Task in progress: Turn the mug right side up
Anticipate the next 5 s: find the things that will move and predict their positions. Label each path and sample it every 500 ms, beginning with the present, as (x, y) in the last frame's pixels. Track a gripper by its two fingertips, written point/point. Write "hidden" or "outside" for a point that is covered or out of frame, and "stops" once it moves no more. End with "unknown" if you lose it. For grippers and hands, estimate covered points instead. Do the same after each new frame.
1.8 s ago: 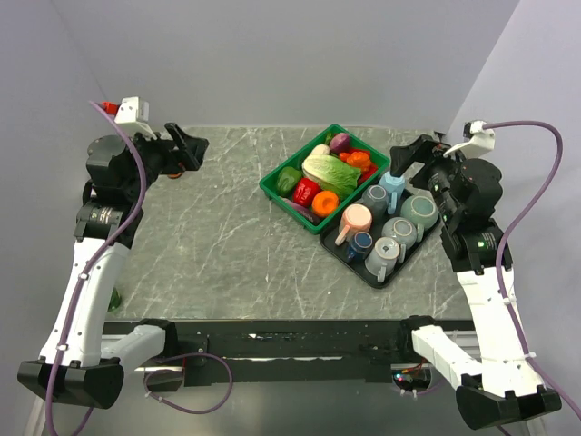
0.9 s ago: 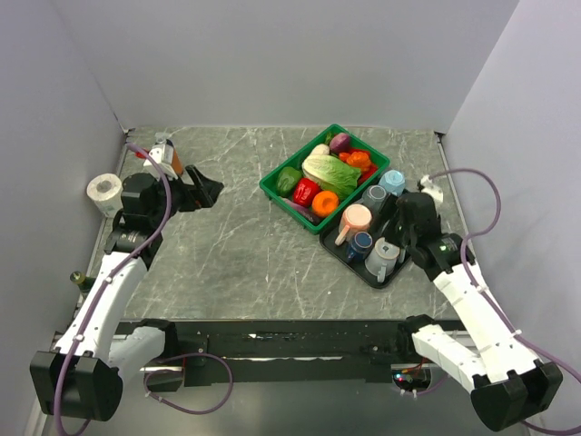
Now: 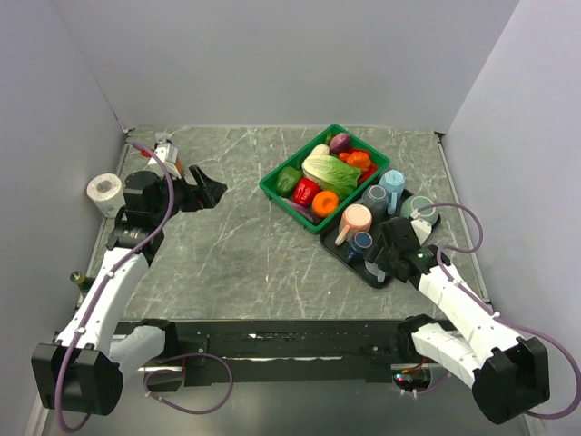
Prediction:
white footed mug: (383, 257) (383, 257) (384, 256) (384, 255) (384, 255) (351, 223) (318, 190) (287, 163) (281, 157) (277, 153) (277, 153)
robot's left gripper: (200, 188)/(225, 186) (200, 189)/(225, 186) (200, 189)/(225, 186) (200, 189)/(225, 186) (201, 189)/(226, 187) (209, 190)/(232, 190) (244, 191)/(257, 195) (275, 191)/(282, 201) (277, 177)/(280, 192) (278, 177)/(277, 185) (277, 180)/(276, 185)
robot's right gripper: (371, 258)/(392, 270) (372, 258)/(387, 266) (374, 263)/(383, 267) (375, 266)/(379, 268) (377, 267)/(380, 269) (378, 252)/(382, 253) (340, 213)/(343, 214) (291, 182)/(293, 181) (282, 178)/(283, 176) stops

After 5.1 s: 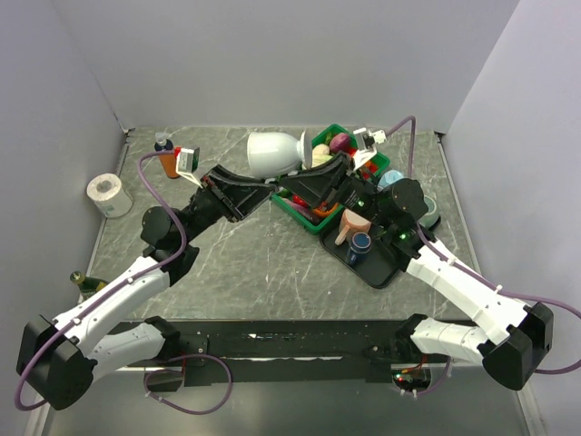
white footed mug: (277, 154) (279, 154) (275, 151) (251, 142) hidden (160, 191) stops
robot's left gripper: (276, 180)/(276, 184) (275, 181)/(275, 182) (269, 176)/(270, 176) (229, 161)/(230, 161) (178, 191)/(179, 191) (161, 207)/(162, 206) (162, 207)/(163, 206) (150, 214)/(174, 206) (149, 198)/(178, 184) (198, 200)/(219, 197) (202, 197)/(223, 196)
robot's right gripper: (279, 179)/(280, 177) (278, 181)/(279, 179) (273, 191)/(286, 182) (293, 198)/(318, 200) (310, 198)/(336, 203) (319, 202)/(344, 208) (320, 204)/(344, 211) (323, 202)/(347, 210) (332, 206)/(358, 214) (347, 225)/(375, 236) (350, 245)/(374, 255)

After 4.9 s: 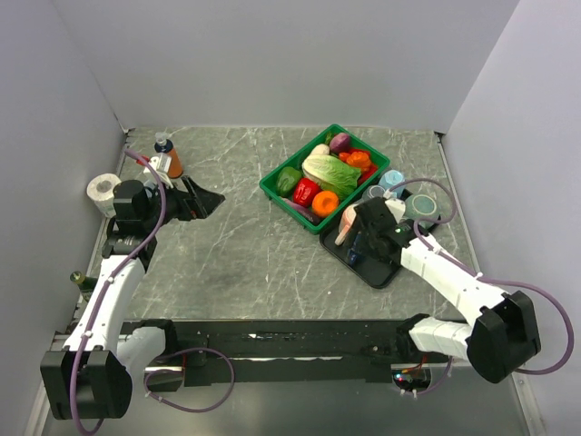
dark blue mug: (360, 247) (360, 247) (360, 247) (360, 247) (361, 247) (360, 240) (339, 205) (317, 170) (310, 160) stops
robot's left gripper: (202, 197)/(223, 196) (203, 198)/(224, 197) (205, 199)/(225, 198) (205, 199)/(225, 198) (205, 199)/(225, 198) (208, 198)/(227, 197) (239, 199)/(253, 202) (286, 186)/(288, 197) (302, 175)/(293, 180) (308, 182)/(303, 182) (307, 184)/(306, 184)
robot's right gripper: (350, 244)/(375, 255) (352, 248)/(367, 255) (350, 253)/(363, 258) (354, 257)/(359, 259) (357, 258)/(357, 258) (360, 248)/(360, 248) (345, 211)/(345, 211) (311, 182)/(311, 182) (308, 179)/(308, 179) (307, 181)/(307, 181) (309, 185)/(309, 185)

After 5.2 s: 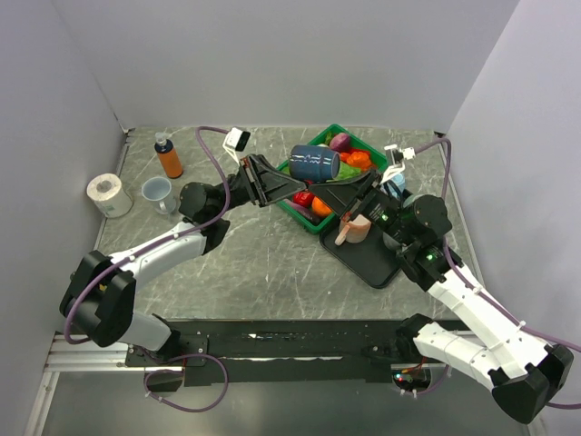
dark blue mug: (314, 163) (294, 160) (264, 159) (209, 179) (191, 187) stops
robot's left gripper: (308, 184)/(307, 184) (303, 177)/(303, 178) (254, 176)/(258, 176) (205, 188)/(210, 187) (189, 195)/(193, 193) (190, 195)/(194, 194) (185, 196)/(198, 193) (177, 181)/(205, 171) (193, 170)/(222, 168) (198, 174)/(226, 175) (203, 175)/(230, 175)
robot's right gripper: (310, 185)/(310, 185) (305, 193)/(318, 189) (304, 200)/(321, 201) (308, 201)/(327, 206) (318, 200)/(336, 207) (321, 201)/(339, 209) (321, 202)/(340, 209) (325, 208)/(346, 218) (347, 213)/(374, 226) (336, 221)/(363, 232) (339, 228)/(361, 238)

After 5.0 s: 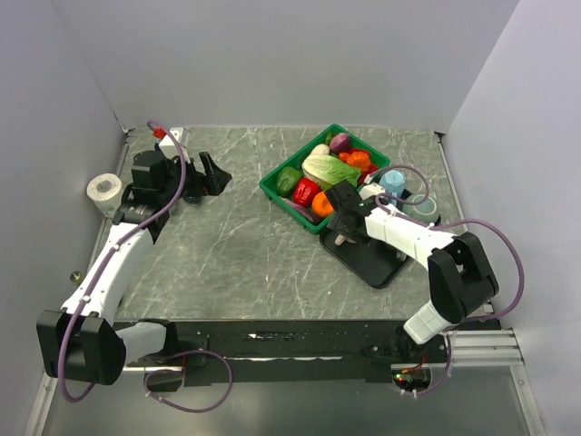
pink mug: (354, 223) (354, 223) (354, 225) (354, 225) (348, 217) (315, 175) (293, 151) (287, 149) (287, 148) (286, 146) (262, 146)
robot's left gripper: (203, 175)/(230, 176) (205, 176)/(231, 177) (206, 176)/(232, 176) (207, 176)/(232, 177) (217, 178)/(240, 180) (261, 191)/(274, 193) (283, 179)/(285, 186) (294, 178)/(292, 182) (296, 179)/(295, 181) (294, 180)/(294, 181) (262, 169)/(266, 169)
robot's right gripper: (339, 228)/(361, 238) (340, 228)/(359, 239) (345, 231)/(354, 236) (348, 233)/(350, 234) (348, 228)/(351, 230) (312, 191)/(315, 192) (296, 172)/(298, 172) (293, 172)/(294, 172) (293, 173)/(293, 172) (290, 180)/(294, 176) (294, 196)/(311, 193)

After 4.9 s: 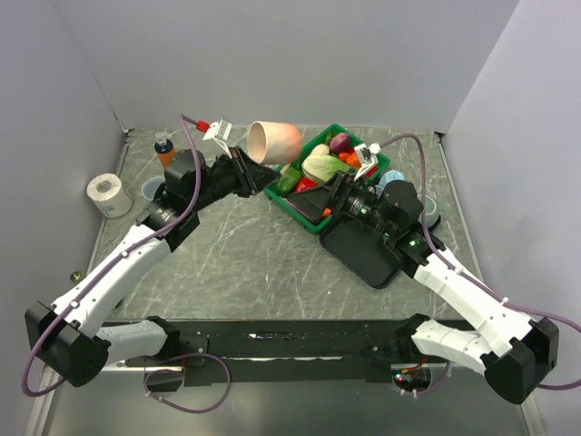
pink mug: (274, 144) (227, 153) (223, 164) (221, 172) stops
robot's left gripper: (276, 172)/(279, 172) (226, 176)/(231, 176) (222, 180)/(226, 179) (221, 189)/(225, 188) (219, 192)/(223, 192) (212, 192)/(231, 188) (219, 176)/(249, 176) (227, 176)/(255, 179) stops
robot's right gripper: (289, 195)/(303, 190) (305, 205)/(328, 206) (318, 227)/(343, 229) (329, 230)/(354, 233) (329, 232)/(353, 236) (331, 232)/(356, 237) (349, 222)/(378, 231) (384, 226)/(413, 241) (383, 238)/(408, 253) (384, 240)/(400, 249) (388, 243)/(393, 246)

